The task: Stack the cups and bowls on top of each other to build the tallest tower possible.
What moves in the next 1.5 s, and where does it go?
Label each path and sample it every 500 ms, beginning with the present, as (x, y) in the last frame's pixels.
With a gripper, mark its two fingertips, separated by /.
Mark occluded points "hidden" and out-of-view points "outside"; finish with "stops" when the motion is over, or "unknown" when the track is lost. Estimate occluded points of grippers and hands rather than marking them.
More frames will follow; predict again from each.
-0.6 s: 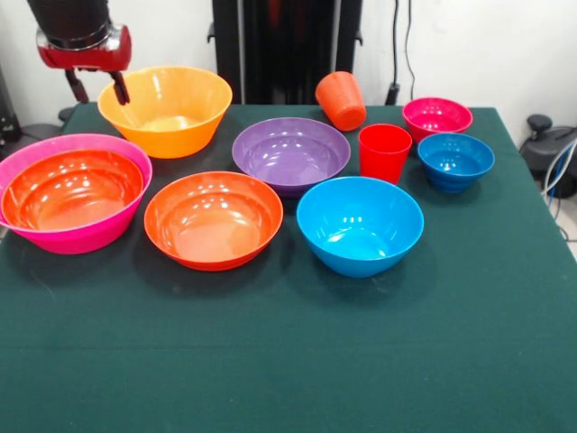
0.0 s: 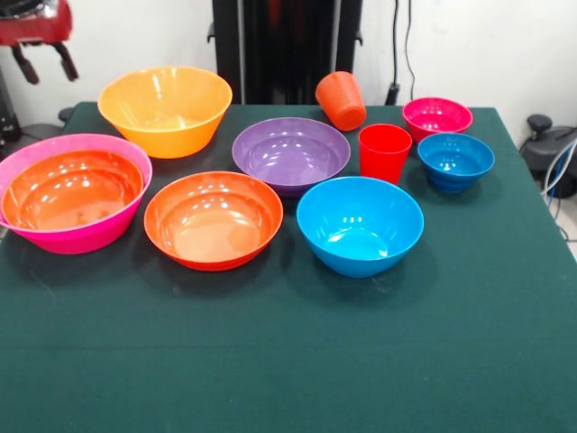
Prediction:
gripper: (74, 80)/(45, 83) (47, 63)/(20, 64) (53, 70)/(26, 72) (90, 78)/(64, 82)

